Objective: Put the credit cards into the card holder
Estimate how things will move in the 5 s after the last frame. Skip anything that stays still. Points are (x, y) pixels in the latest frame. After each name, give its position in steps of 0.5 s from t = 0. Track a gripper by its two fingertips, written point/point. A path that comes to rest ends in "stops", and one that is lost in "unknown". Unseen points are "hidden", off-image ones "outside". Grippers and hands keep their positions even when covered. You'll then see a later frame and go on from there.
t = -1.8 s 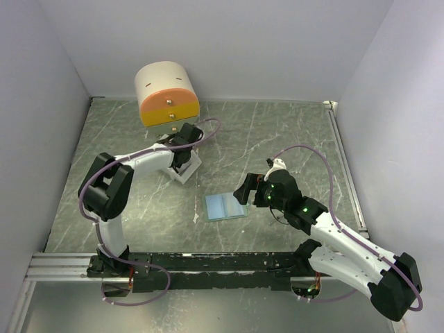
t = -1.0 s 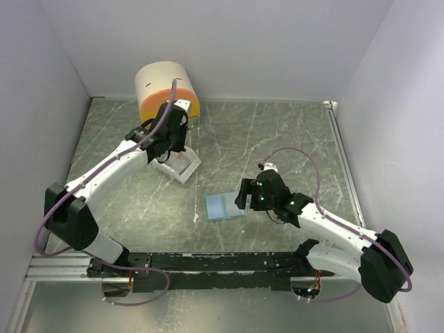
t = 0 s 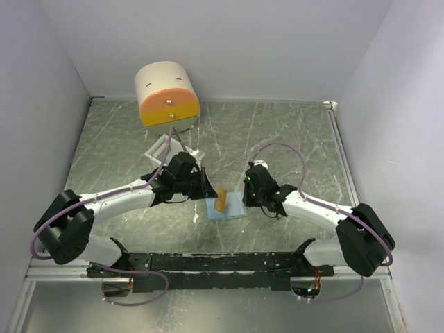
orange credit card: (221, 200) (221, 201) (222, 203) (223, 204) (224, 205) (224, 206) (226, 206) stops
robot's left gripper: (217, 195)/(217, 195) (218, 197)/(218, 197) (218, 199)/(218, 199) (220, 200)/(220, 200) (221, 201)/(221, 201) (220, 203)/(220, 203) (219, 204)/(219, 204) (223, 204)/(223, 204) (221, 202)/(221, 202) (221, 201)/(221, 201) (225, 202)/(225, 202)
robot's right gripper: (244, 200)/(246, 200) (246, 205)/(247, 205) (246, 206)/(247, 206) (246, 207)/(247, 207) stops

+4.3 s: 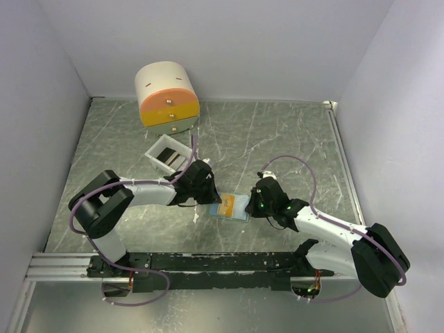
light blue card holder: (230, 207) (231, 207) (232, 207) (232, 207) (233, 208) (232, 208) (227, 210) (222, 211) stops
orange credit card: (226, 205) (228, 205) (230, 206) (232, 207) (233, 207) (234, 208) (235, 209) stops
robot's left gripper: (220, 201)/(220, 201) (224, 201)/(224, 201) (225, 203)/(225, 203) (226, 204)/(226, 204) (227, 204)/(227, 204) (229, 205)/(229, 205) (229, 205)/(229, 205) (225, 208)/(227, 208) (228, 208)/(228, 208) (224, 209)/(230, 208) (218, 187)/(229, 188)
robot's right gripper: (246, 209)/(247, 209) (246, 210)/(247, 210) (245, 206)/(253, 207) (236, 202)/(244, 202) (239, 207)/(250, 209) (247, 210)/(254, 211) (241, 210)/(247, 211) (238, 211)/(243, 212) (239, 212)/(243, 213) (239, 210)/(243, 211) (237, 204)/(243, 205)

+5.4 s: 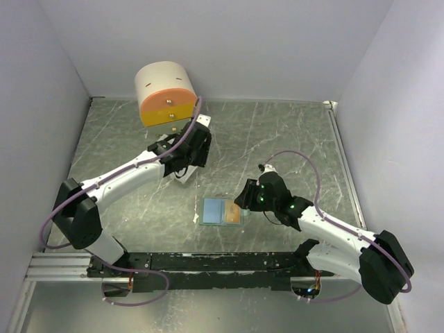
robot's left gripper: (191, 154)/(204, 158) (168, 151)/(181, 159) (168, 157)/(182, 168) (167, 155)/(179, 165) (160, 149)/(171, 157) (156, 147)/(165, 154) (156, 147)/(163, 152) (157, 148)/(161, 151) (156, 148)/(159, 150) (158, 148)/(159, 148) (161, 148)/(161, 148)

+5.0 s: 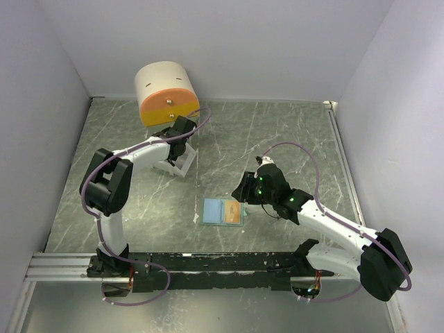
silver-white credit card: hidden hidden hidden (207, 176) (210, 179) (214, 183) (216, 187) (215, 191) (215, 193) stops
robot's left gripper: (161, 149)/(161, 149) (163, 148)/(163, 148) (171, 147)/(171, 147) (192, 164)/(192, 164) (203, 181)/(203, 181) (205, 182)/(205, 182) (204, 185)/(208, 184) (205, 191)/(205, 191) (203, 191)/(207, 190) (199, 186)/(205, 186) (194, 178)/(201, 179)
robot's right gripper: (233, 194)/(241, 195) (232, 194)/(240, 195) (227, 190)/(234, 191) (215, 182)/(222, 185) (213, 179)/(220, 183) (216, 185)/(216, 185) (217, 185)/(218, 186) (216, 191)/(217, 191) (217, 192)/(218, 192) (215, 191)/(215, 191) (215, 195)/(215, 195)

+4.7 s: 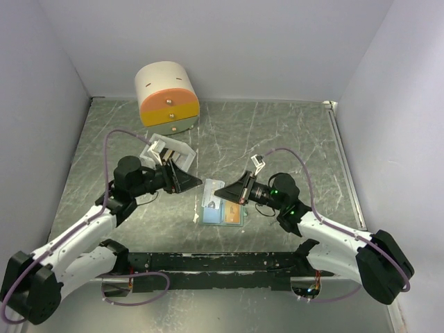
silver-white credit card: (213, 194) (212, 195) (210, 196) (211, 199) (213, 200) (215, 201) (219, 204) (224, 208) stops
silver-white credit card: hidden hidden hidden (210, 198) (209, 198) (206, 199) (201, 204) (197, 209) (196, 213) stops
robot's left gripper: (194, 180)/(201, 181) (197, 183)/(203, 184) (202, 191)/(205, 191) (204, 192)/(204, 192) (203, 192)/(203, 192) (204, 193)/(204, 193) (199, 186)/(199, 186) (196, 200)/(196, 200) (196, 209)/(196, 209) (198, 213)/(198, 213) (195, 210)/(195, 210)
robot's right gripper: (215, 192)/(215, 193) (214, 194)/(214, 194) (212, 195)/(212, 195) (213, 198)/(214, 198) (217, 200)/(217, 200) (215, 199)/(215, 199) (221, 207)/(221, 207) (226, 207)/(227, 208) (227, 206)/(228, 206) (226, 205)/(227, 206) (225, 211)/(226, 211)

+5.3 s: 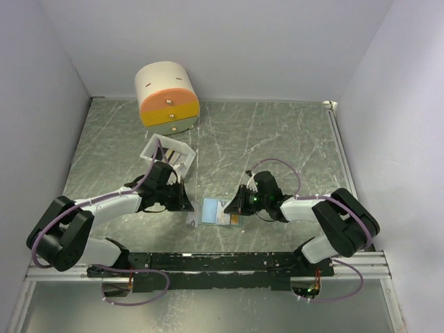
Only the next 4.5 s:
robot's right gripper: (225, 211)/(226, 211) (223, 210)/(225, 211) (223, 209)/(224, 210) (223, 207)/(224, 207) (223, 205)/(228, 207) (228, 205)/(236, 207) (221, 208)/(229, 210) (217, 210)/(224, 211) (214, 210)/(220, 211) (220, 209)/(223, 210)

